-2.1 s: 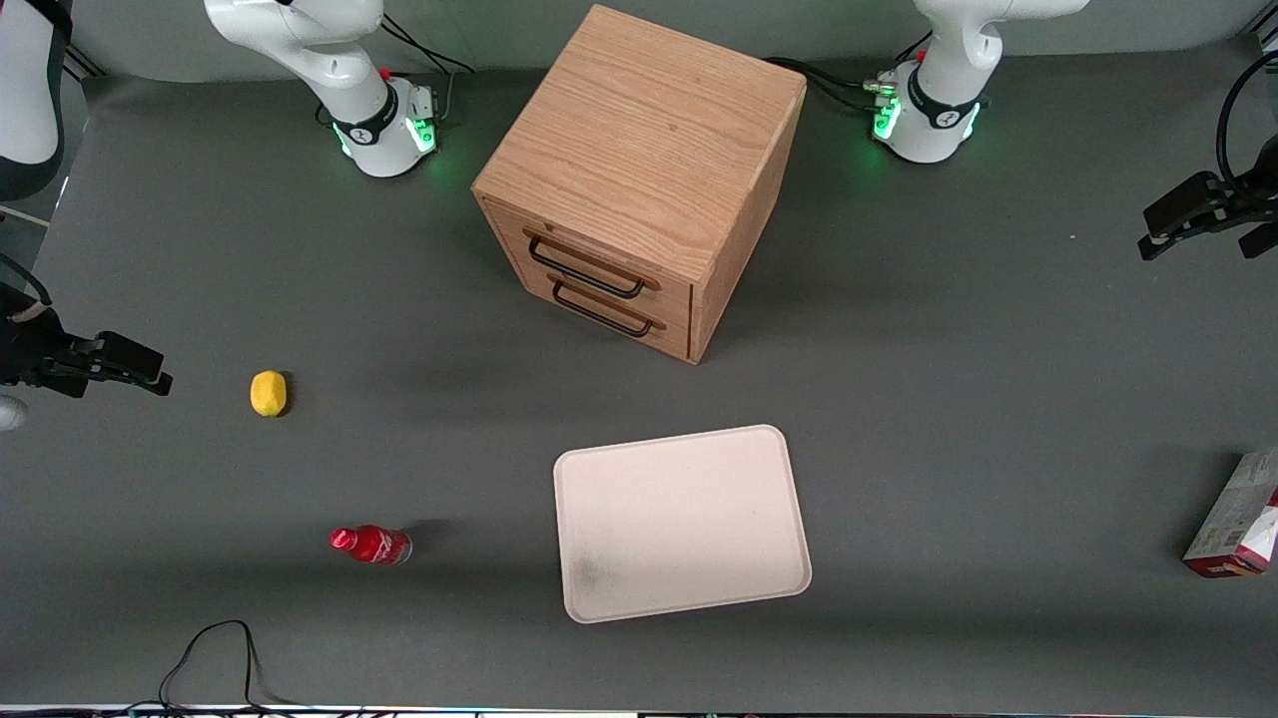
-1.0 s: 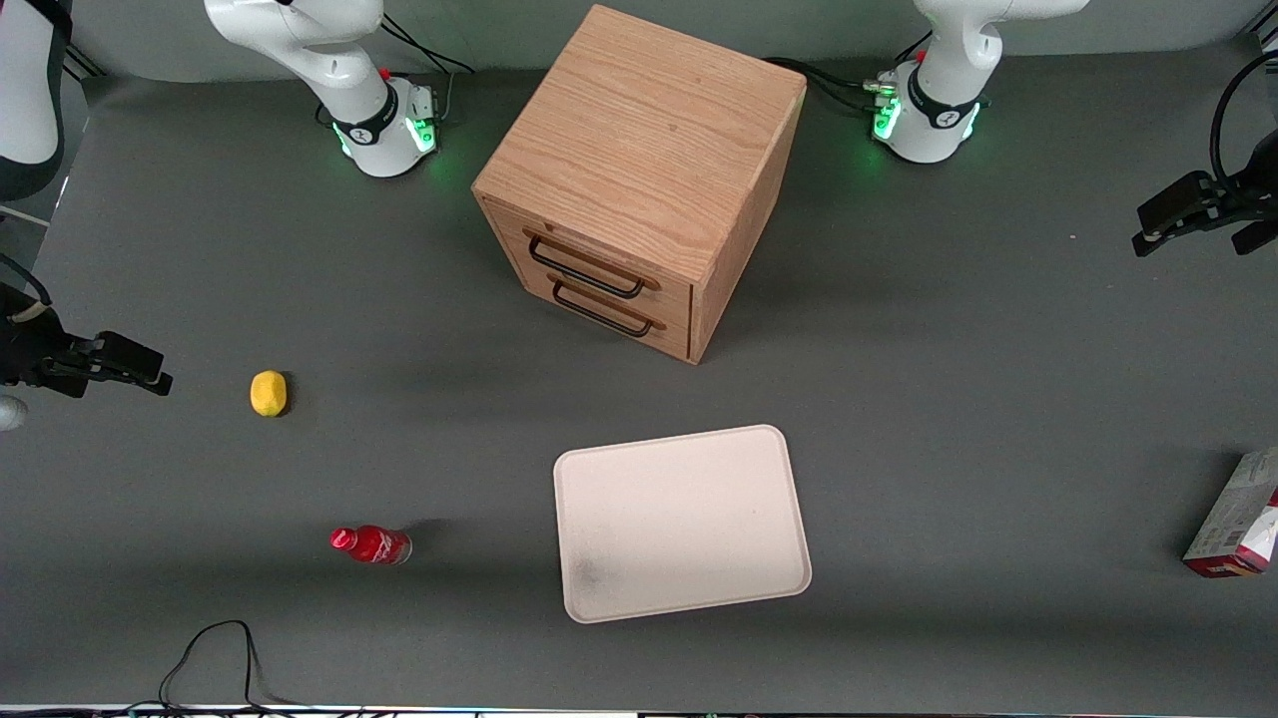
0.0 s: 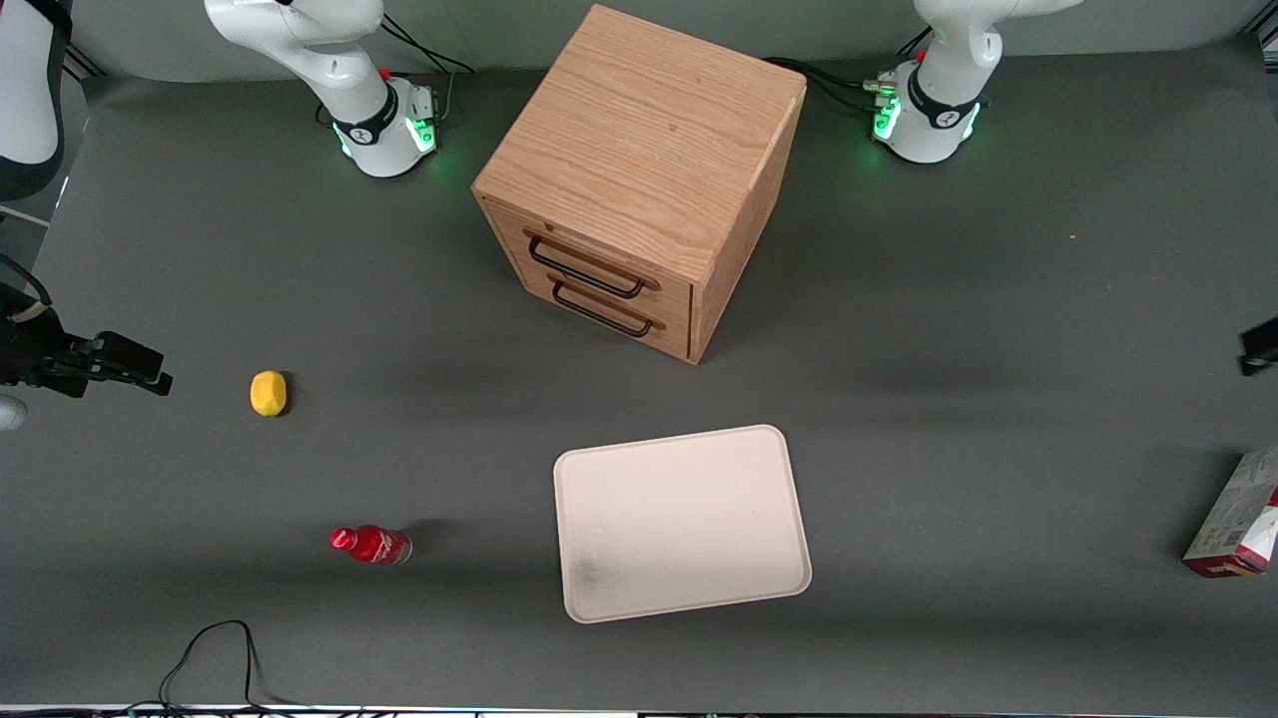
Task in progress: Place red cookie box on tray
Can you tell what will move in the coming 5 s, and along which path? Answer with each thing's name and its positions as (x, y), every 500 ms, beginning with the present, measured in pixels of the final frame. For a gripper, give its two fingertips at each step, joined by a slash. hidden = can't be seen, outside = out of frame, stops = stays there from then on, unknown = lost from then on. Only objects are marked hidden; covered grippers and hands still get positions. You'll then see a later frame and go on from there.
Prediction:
right gripper: (1242, 339)/(1240, 367) outside outside outside (1268, 497)/(1276, 501) (1242, 494)/(1276, 498) (1235, 489)/(1273, 496) (1243, 493)/(1272, 499) (1259, 502)/(1272, 506) outside outside

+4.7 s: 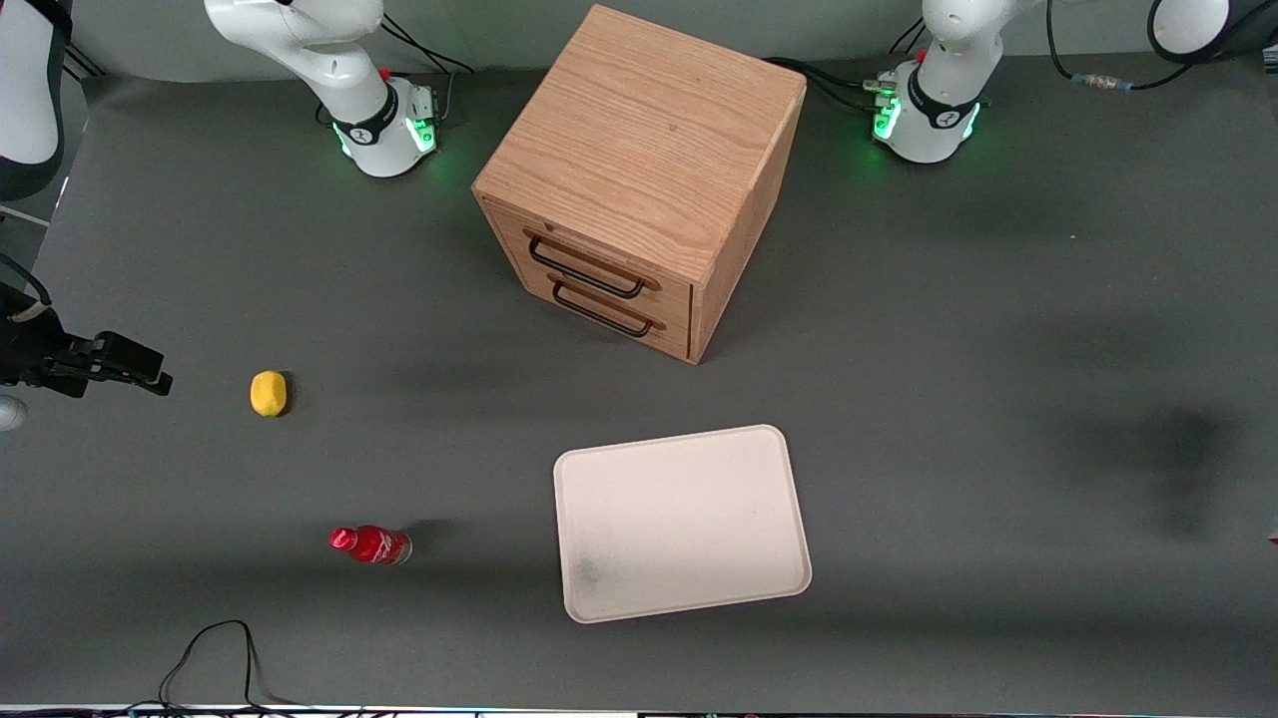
red cookie box: hidden hidden hidden hidden (1238, 383) (1108, 376) (945, 352) (873, 369) (834, 414) (798, 457) (791, 483)
right gripper: outside outside outside outside (1254, 377)/(1272, 371) (1108, 362)/(1130, 357) (922, 332)/(951, 333) (842, 350)/(873, 353) (806, 399)/(835, 401) (772, 447)/(800, 447) (764, 478)/(793, 478)

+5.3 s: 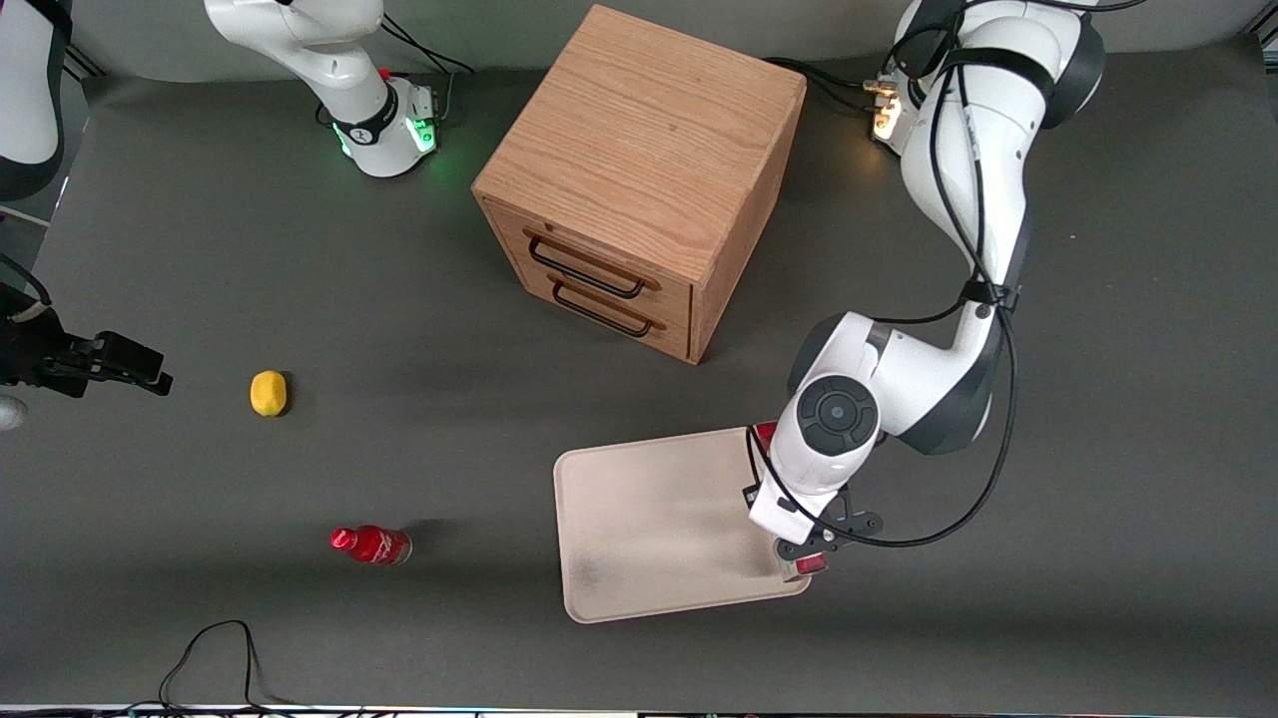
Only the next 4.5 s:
right gripper: (759, 497)/(789, 497) (755, 499)/(785, 499) (753, 501)/(785, 503) (743, 506)/(789, 504) (745, 506)/(798, 501) (810, 458)/(862, 452) (979, 353)/(1003, 368) (1086, 296)/(1094, 325) (1134, 278)/(1138, 309) (1164, 267)/(1166, 299)

